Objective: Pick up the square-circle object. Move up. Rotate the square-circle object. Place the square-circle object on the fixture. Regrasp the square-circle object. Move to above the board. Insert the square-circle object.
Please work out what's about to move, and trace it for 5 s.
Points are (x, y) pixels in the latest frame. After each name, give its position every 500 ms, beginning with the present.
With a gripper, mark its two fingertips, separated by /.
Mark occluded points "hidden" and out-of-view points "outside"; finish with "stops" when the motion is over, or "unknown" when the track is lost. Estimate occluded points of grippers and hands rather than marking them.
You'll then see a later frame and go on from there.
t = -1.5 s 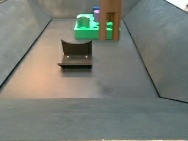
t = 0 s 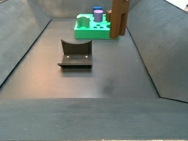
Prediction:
brown square-circle object: (119, 13) (120, 13) (121, 13) (122, 15) (120, 25) (118, 39) (117, 42) stops
gripper: outside outside outside outside (115, 14)/(126, 14) (112, 32)/(122, 32) (112, 33)/(122, 33) (112, 33)/(122, 33) (106, 25)/(129, 25) (108, 13)/(134, 15) (109, 13)/(134, 17)

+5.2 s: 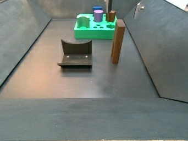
brown square-circle object: (118, 42) (118, 42) (118, 42) (118, 42) (118, 42) (119, 38) (124, 28) (131, 16) (137, 5) (134, 0) hidden
gripper: (110, 12)/(133, 18) (112, 12)/(130, 19) (116, 11)/(126, 20) (118, 11)/(124, 20) (117, 24)/(121, 34) (117, 32)/(119, 37) (124, 18)/(127, 23) (132, 1)/(136, 4) outside outside outside

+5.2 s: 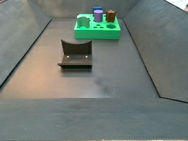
brown square-circle object: hidden hidden hidden hidden (116, 0) (115, 0) (114, 0) (113, 1) (111, 2) (110, 4) (110, 5)

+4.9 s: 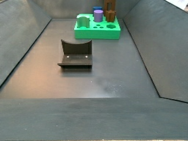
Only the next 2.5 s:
brown square-circle object: (110, 4) (112, 7) (112, 8) (112, 9) (111, 11) (110, 13)
green board with holes: (97, 26) (98, 27) (100, 26) (100, 26) (98, 29) (97, 31)
gripper: outside outside (109, 0)/(116, 0) (109, 2)/(115, 2) (107, 6)/(113, 6) (106, 9)/(113, 8)

